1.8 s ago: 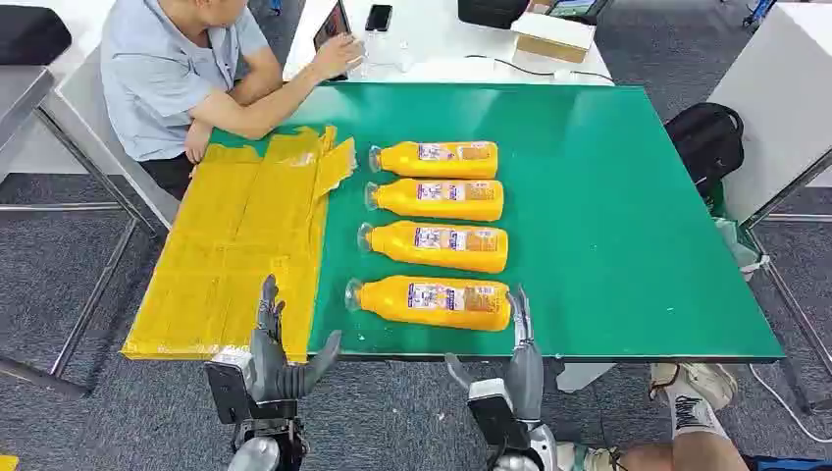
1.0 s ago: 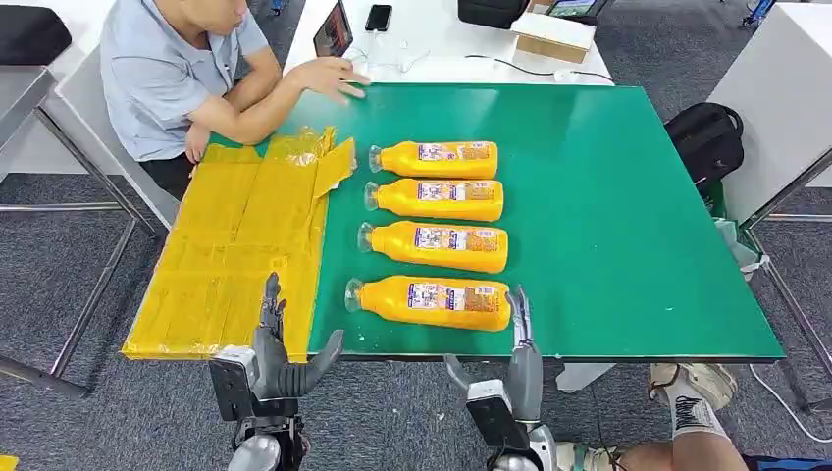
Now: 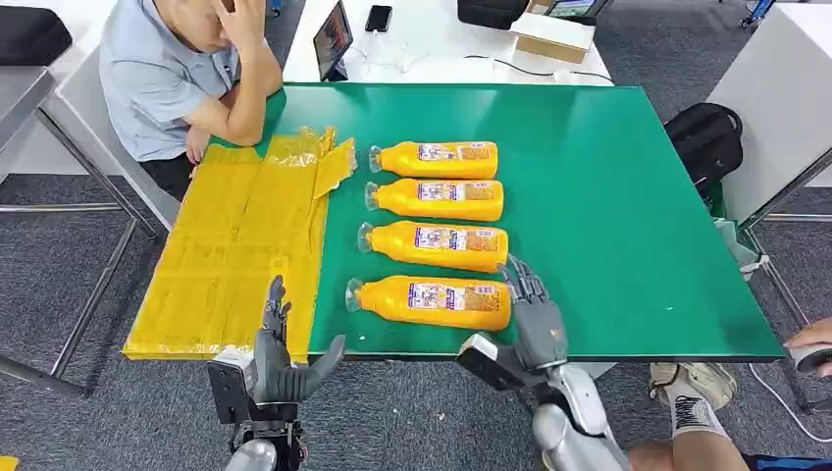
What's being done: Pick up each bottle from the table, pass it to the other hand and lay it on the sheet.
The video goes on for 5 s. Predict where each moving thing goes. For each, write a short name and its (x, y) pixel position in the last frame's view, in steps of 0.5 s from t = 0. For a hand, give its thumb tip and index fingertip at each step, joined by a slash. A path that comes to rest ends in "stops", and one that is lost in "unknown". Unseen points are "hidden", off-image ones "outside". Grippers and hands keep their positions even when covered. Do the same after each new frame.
orange detergent bottle: (433, 302) (425, 298) (416, 295) (408, 291) (410, 290) (412, 281) (416, 262) (385, 258) (322, 283) (280, 311) (259, 327)
left robot hand: (342, 336)/(279, 276) (346, 334)/(285, 272) (351, 332)/(290, 269) (355, 331)/(295, 265) (352, 331)/(293, 267) (340, 330)/(283, 271) (315, 324)/(263, 279) (320, 342)/(272, 278) (339, 360)/(294, 272) (338, 355)/(298, 269) (334, 354)/(308, 275)
right robot hand: (473, 337)/(501, 265) (462, 330)/(481, 264) (451, 323)/(462, 262) (439, 316)/(443, 260) (443, 314)/(444, 263) (443, 312)/(450, 262) (440, 310)/(462, 256) (413, 317)/(438, 254) (365, 337)/(371, 270) (334, 357)/(324, 289) (322, 375)/(306, 297)
person's working hand (left in image): (217, 3)/(238, 0) (221, 6)/(241, 1) (225, 10)/(244, 2) (229, 13)/(247, 3) (233, 15)/(236, 1) (236, 15)/(232, 0) (236, 14)/(236, 0) (235, 14)/(235, 0) (213, 13)/(215, 0) (176, 9)/(181, 0) (171, 7)/(183, 0)
second person's hand: (816, 372)/(785, 345) (812, 389)/(782, 363) (807, 406)/(778, 382) (802, 423)/(775, 401) (816, 407)/(799, 386) (824, 397)/(814, 377) outside outside outside outside outside

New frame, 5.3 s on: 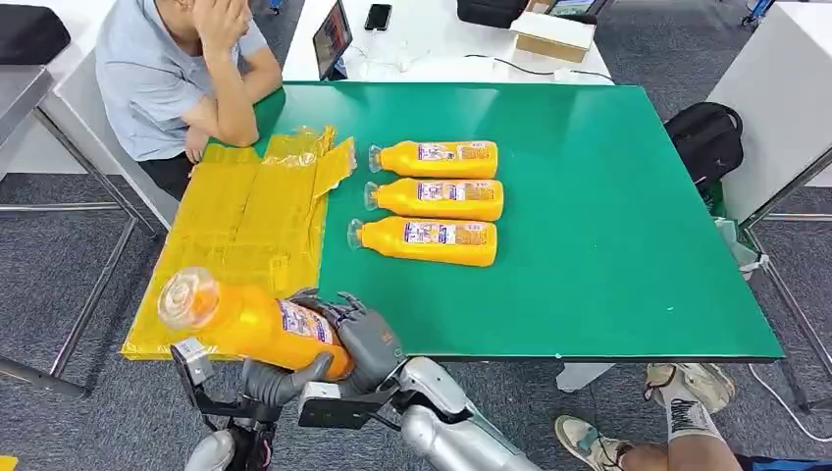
orange detergent bottle: (260, 327) (260, 327) (239, 319) (205, 306) (266, 307) (287, 290) (296, 279) (298, 281) (298, 281) (287, 282) (250, 237)
orange detergent bottle: (428, 241) (428, 241) (428, 241) (428, 241) (428, 241) (428, 241) (428, 241) (428, 241) (447, 256) (469, 284) (457, 291)
left robot hand: (328, 354)/(312, 290) (326, 354)/(312, 291) (304, 347)/(302, 288) (258, 324)/(225, 294) (266, 333)/(247, 280) (270, 316)/(276, 261) (280, 310)/(287, 247) (288, 289)/(274, 215) (266, 258)/(205, 189) (234, 264)/(143, 202) (244, 274)/(149, 207)
right robot hand: (318, 383)/(302, 298) (318, 383)/(302, 299) (316, 402)/(316, 307) (400, 369)/(417, 282) (438, 354)/(459, 273) (433, 350)/(452, 269) (424, 346)/(440, 268) (417, 350)/(430, 272) (411, 360)/(427, 280) (437, 339)/(458, 263) (474, 314)/(487, 243)
person's working hand (left in image): (199, 5)/(224, 0) (221, 13)/(241, 8) (238, 25)/(257, 8) (242, 16)/(252, 4) (247, 13)/(247, 0) (252, 18)/(263, 4) (253, 18)/(262, 5) (297, 94)/(301, 96) (382, 235)/(386, 261) (394, 272)/(389, 296) (337, 234)/(324, 255)

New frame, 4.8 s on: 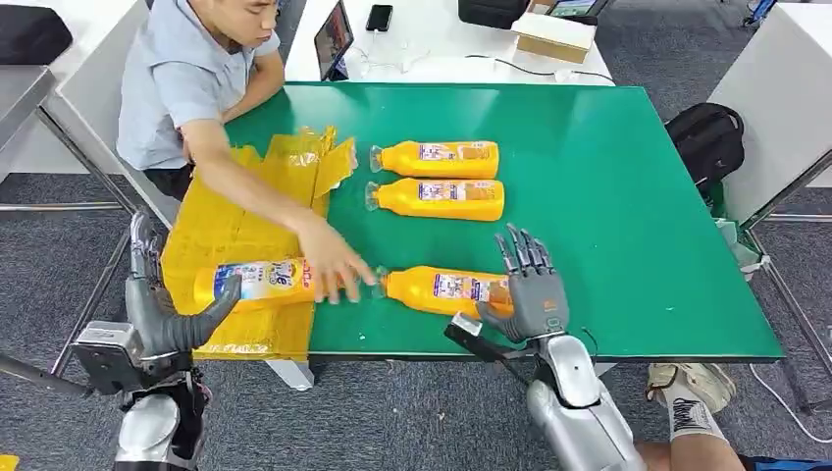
orange detergent bottle: (270, 282) (218, 169) (236, 157) (254, 144) (268, 134) stops
orange detergent bottle: (458, 291) (456, 290) (457, 287) (457, 284) (458, 278) (459, 272) (450, 268) (429, 264) (438, 218) (348, 241) (306, 262)
left robot hand: (237, 276)/(139, 212) (255, 271)/(164, 199) (263, 275)/(179, 201) (272, 279)/(194, 203) (282, 282)/(213, 204) (286, 281)/(221, 203) (274, 272)/(205, 196) (272, 258)/(208, 208) (348, 323)/(309, 246) (367, 340)/(329, 255) (358, 327)/(323, 241)
right robot hand: (480, 307)/(497, 235) (465, 324)/(473, 255) (466, 318)/(476, 251) (467, 313)/(478, 247) (468, 308)/(477, 245) (471, 299)/(476, 252) (468, 297)/(477, 252) (455, 308)/(460, 254) (443, 268)/(474, 206) (374, 292)/(383, 225) (347, 312)/(346, 242)
person's working hand (left in image): (374, 280)/(354, 301) (281, 167)/(281, 187) (241, 115)/(252, 122) (202, 63)/(223, 57) (168, 23)/(198, 1) (173, 30)/(203, 26) (179, 55)/(218, 31) (186, 60)/(208, 23) (190, 54)/(214, 16) (186, 46)/(211, 2) (174, 31)/(193, 1)

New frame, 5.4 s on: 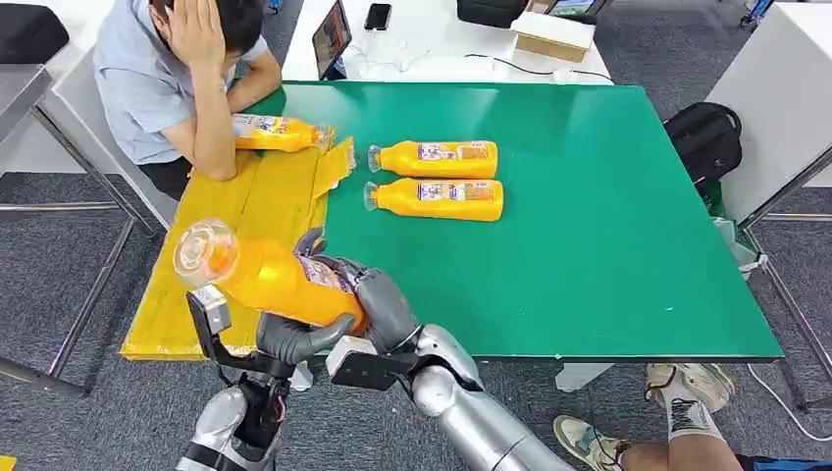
orange detergent bottle: (273, 278) (252, 272) (237, 254) (261, 244) (280, 252) (291, 263) (301, 265) (307, 267) (307, 267) (283, 268) (261, 252)
orange detergent bottle: (438, 199) (438, 199) (438, 199) (438, 199) (438, 199) (438, 199) (438, 199) (444, 201) (459, 206) (455, 278) (454, 285)
left robot hand: (351, 316)/(318, 230) (326, 308)/(316, 243) (307, 299)/(302, 235) (295, 279)/(263, 223) (285, 278)/(260, 227) (277, 288)/(273, 234) (291, 293)/(293, 230) (298, 273)/(288, 210) (275, 221)/(230, 175) (229, 247)/(164, 202) (217, 286)/(131, 238)
right robot hand: (325, 328)/(316, 256) (306, 349)/(295, 252) (289, 377)/(282, 264) (308, 369)/(314, 242) (319, 365)/(333, 233) (323, 367)/(334, 236) (321, 372)/(323, 250) (325, 371)/(325, 258) (342, 362)/(351, 245) (410, 320)/(464, 220) (468, 350)/(485, 275)
person's working hand (left in image): (165, 19)/(178, 0) (159, 21)/(161, 0) (151, 18)/(152, 0) (171, 16)/(183, 8) (168, 19)/(192, 22) (178, 19)/(202, 13) (196, 20)/(216, 6) (254, 67)/(268, 66) (383, 182)/(383, 205) (390, 259)/(393, 285) (328, 245)/(326, 271)

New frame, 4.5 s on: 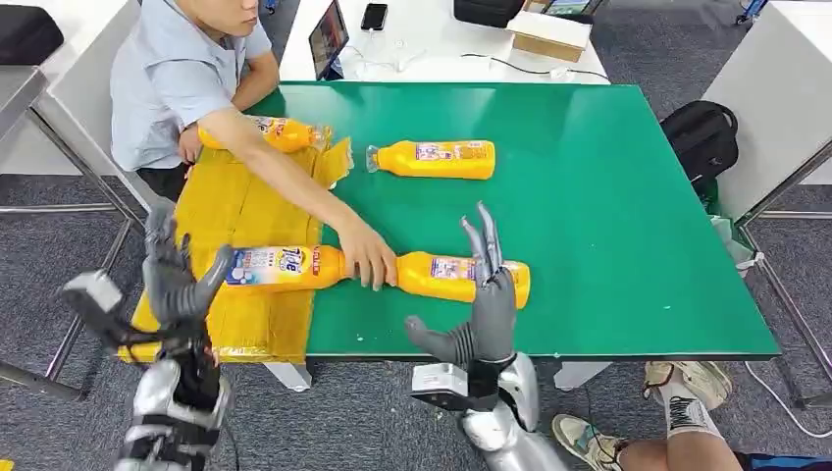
orange detergent bottle: (283, 268) (261, 252) (238, 167) (244, 161) (250, 155) stops
orange detergent bottle: (455, 278) (454, 285) (454, 285) (454, 282) (454, 280) (450, 278) (450, 277) (432, 275) (431, 229) (395, 209) (320, 247)
left robot hand: (229, 247)/(164, 202) (217, 286)/(131, 238) (224, 284)/(137, 234) (239, 271)/(157, 220) (255, 259)/(178, 206) (256, 261)/(181, 206) (260, 264)/(188, 208) (266, 268)/(198, 213) (301, 295)/(237, 239) (334, 320)/(273, 252) (337, 328)/(288, 248)
right robot hand: (410, 320)/(464, 220) (468, 350)/(485, 275) (482, 346)/(489, 275) (483, 327)/(488, 260) (484, 307)/(486, 246) (481, 303)/(481, 246) (481, 301)/(483, 256) (471, 305)/(471, 262) (444, 286)/(476, 232) (396, 285)/(448, 222) (353, 321)/(378, 250)
person's working hand (left in image): (390, 259)/(393, 285) (328, 245)/(326, 271) (295, 159)/(294, 181) (254, 101)/(258, 109) (212, 44)/(222, 36) (164, 49)/(169, 39) (150, 52)/(165, 37) (151, 54)/(172, 29) (142, 45)/(161, 20) (131, 33)/(142, 8) (130, 30)/(140, 5)
second person's hand: outside outside (827, 364)/(807, 340) (826, 375)/(801, 353) (826, 385)/(796, 366) (814, 388)/(786, 366) (811, 386)/(783, 365) outside outside outside outside

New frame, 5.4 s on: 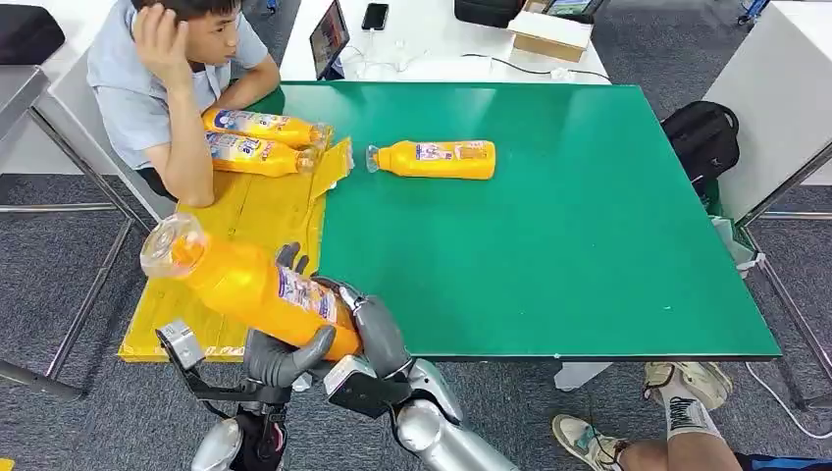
orange detergent bottle: (256, 289) (265, 293) (255, 289) (246, 286) (246, 264) (264, 264) (278, 274) (283, 275) (283, 275) (281, 278) (255, 276)
orange detergent bottle: (434, 160) (434, 160) (434, 160) (434, 160) (434, 160) (434, 160) (434, 160) (436, 160) (445, 159) (449, 288) (442, 289)
left robot hand: (331, 329)/(295, 243) (326, 331)/(291, 242) (309, 319)/(277, 249) (292, 307)/(262, 255) (267, 292)/(248, 235) (262, 296)/(267, 236) (289, 304)/(298, 240) (312, 298)/(301, 227) (277, 259)/(221, 202) (251, 276)/(185, 225) (242, 314)/(151, 255)
right robot hand: (325, 358)/(316, 277) (328, 362)/(321, 282) (338, 375)/(334, 289) (349, 388)/(346, 296) (368, 380)/(379, 274) (383, 371)/(397, 262) (386, 369)/(394, 268) (385, 365)/(397, 267) (382, 355)/(428, 251) (389, 328)/(464, 247) (445, 336)/(468, 264)
person's working hand (left in image): (133, 31)/(144, 8) (183, 31)/(224, 55) (179, 34)/(217, 48) (175, 38)/(211, 42) (160, 33)/(191, 20) (160, 35)/(179, 14) (187, 42)/(208, 27) (245, 65)/(273, 61) (397, 156)/(400, 172) (385, 272)/(386, 297) (328, 265)/(328, 286)

